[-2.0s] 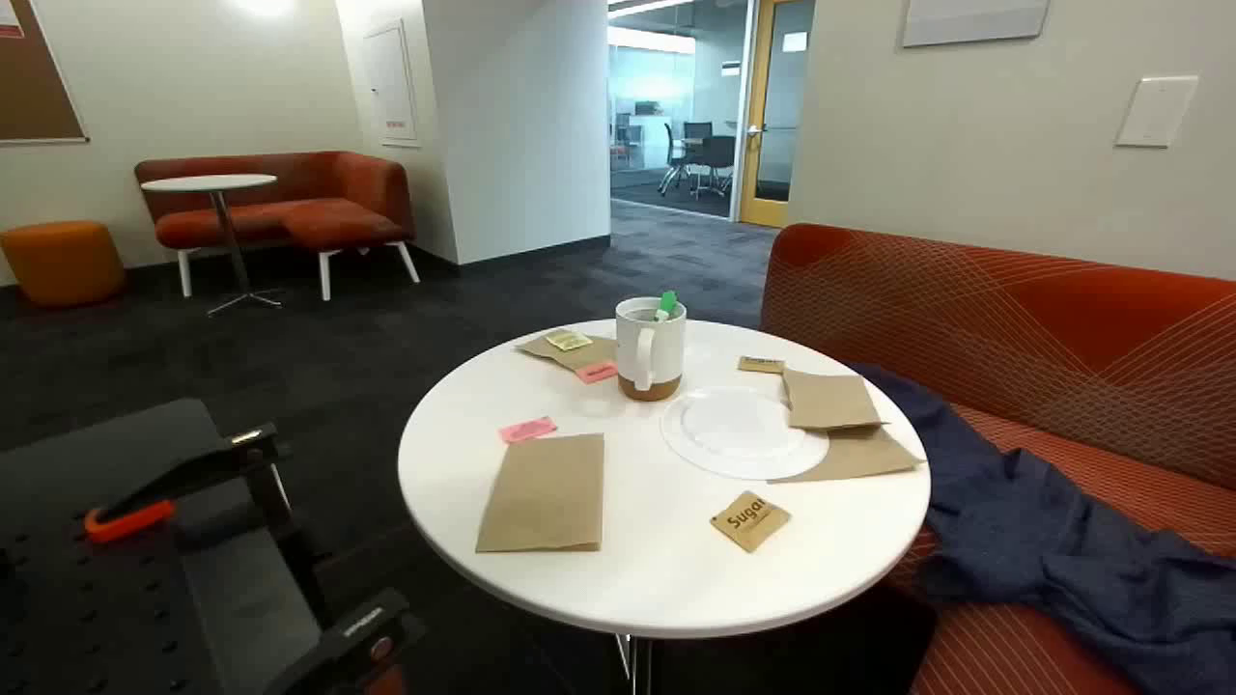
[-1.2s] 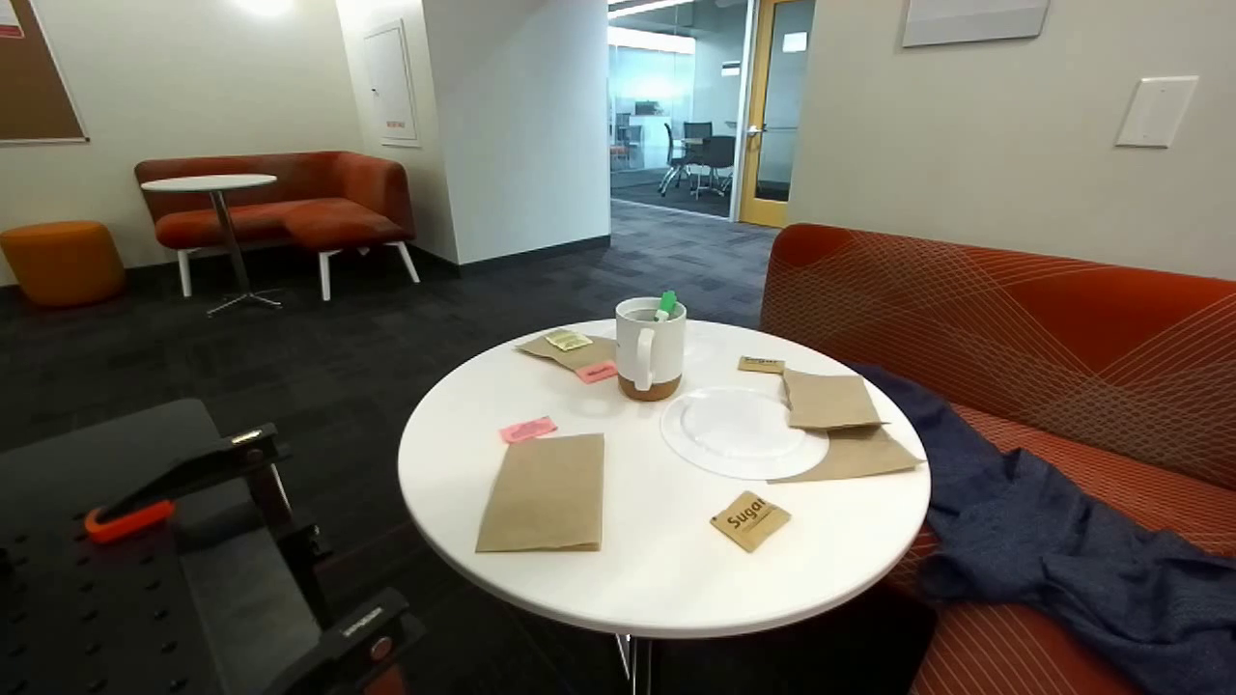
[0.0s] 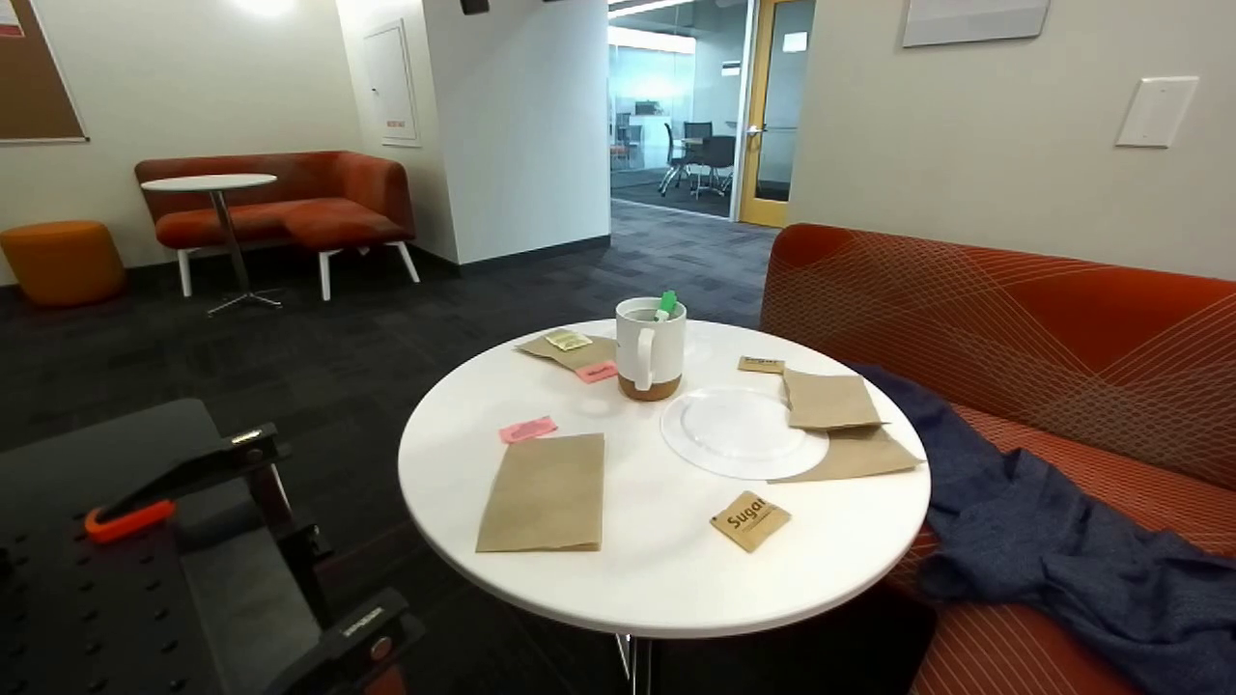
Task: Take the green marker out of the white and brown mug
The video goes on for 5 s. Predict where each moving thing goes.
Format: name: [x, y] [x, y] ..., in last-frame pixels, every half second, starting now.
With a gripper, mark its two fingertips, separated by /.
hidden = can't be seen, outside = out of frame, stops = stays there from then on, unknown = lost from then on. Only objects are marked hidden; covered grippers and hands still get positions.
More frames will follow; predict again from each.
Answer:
gripper: [557, 0]/[481, 12] [610, 94]/[541, 93] [622, 139]/[562, 135] [613, 184]/[560, 176] [603, 228]/[552, 214] [621, 230]/[569, 217] [633, 235]/[581, 223] [632, 235]/[585, 224] [635, 236]/[603, 228] [652, 266]/[623, 258] [649, 288]/[621, 278]

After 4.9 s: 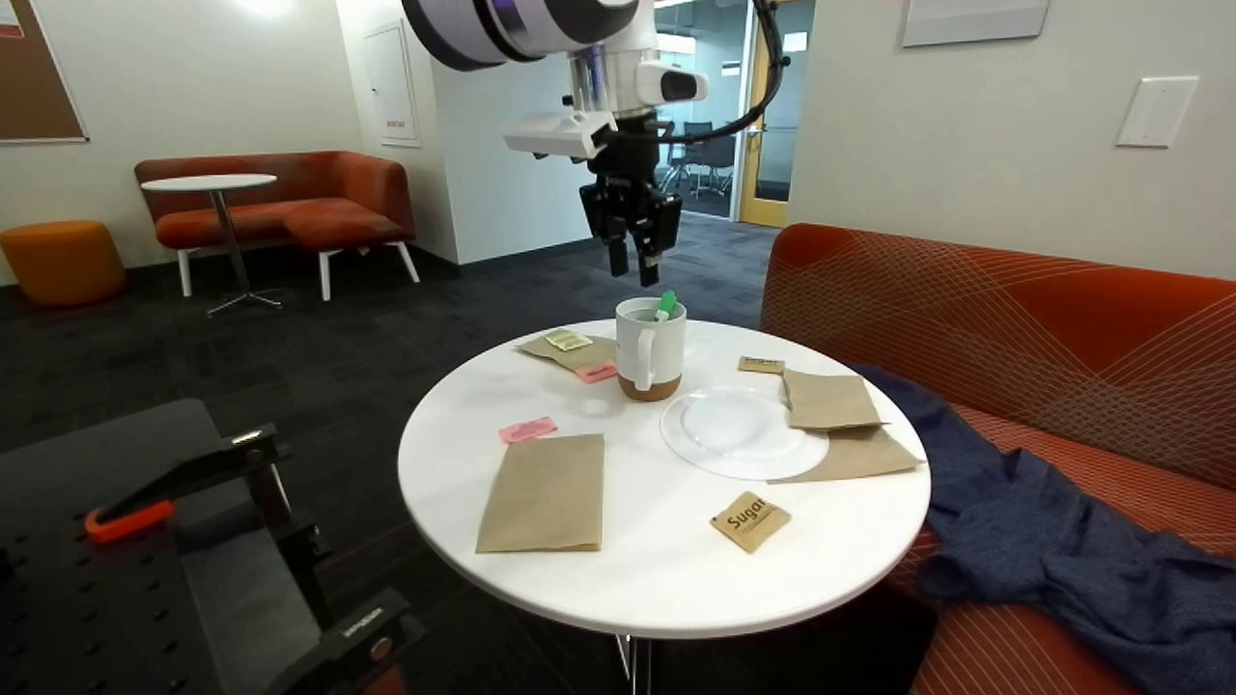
green marker: [655, 336] [655, 336] [655, 336] [655, 336] [655, 336] [654, 333] [650, 318] [646, 303] [646, 269] [637, 203] [567, 214]
gripper: [650, 283]/[621, 274] [650, 298]/[622, 288] [655, 307]/[627, 297] [662, 307]/[636, 298] [667, 317]/[641, 308] [672, 326]/[648, 317] [669, 328]/[658, 324] [663, 310]/[653, 306] [663, 243]/[651, 242] [653, 173]/[640, 173] [573, 181]/[561, 180]

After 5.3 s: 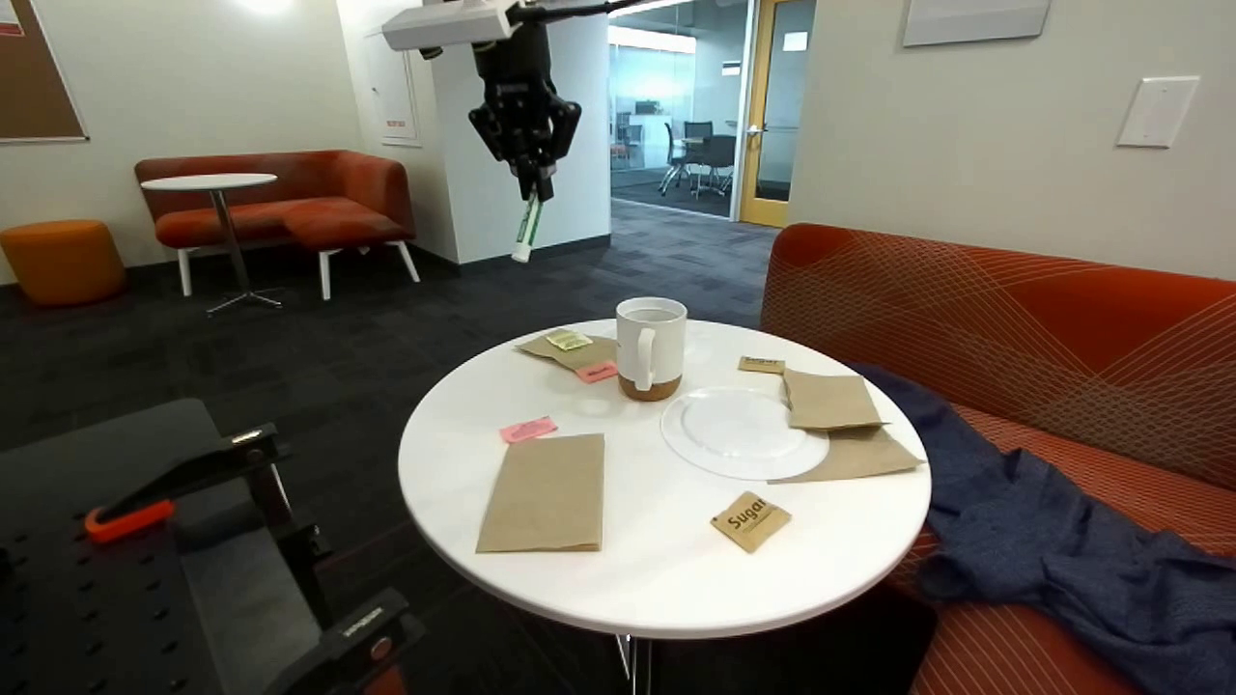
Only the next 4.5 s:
green marker: [529, 220] [513, 270] [506, 324] [504, 352] [521, 369] [539, 378] [560, 386] stops
gripper: [545, 199]/[532, 198] [531, 248]/[518, 247] [522, 304]/[508, 304] [517, 336]/[503, 335] [533, 352]/[520, 352] [555, 358]/[542, 357] [573, 358]/[531, 355] [582, 315]/[526, 314] [599, 240]/[543, 242] [588, 168]/[529, 173]

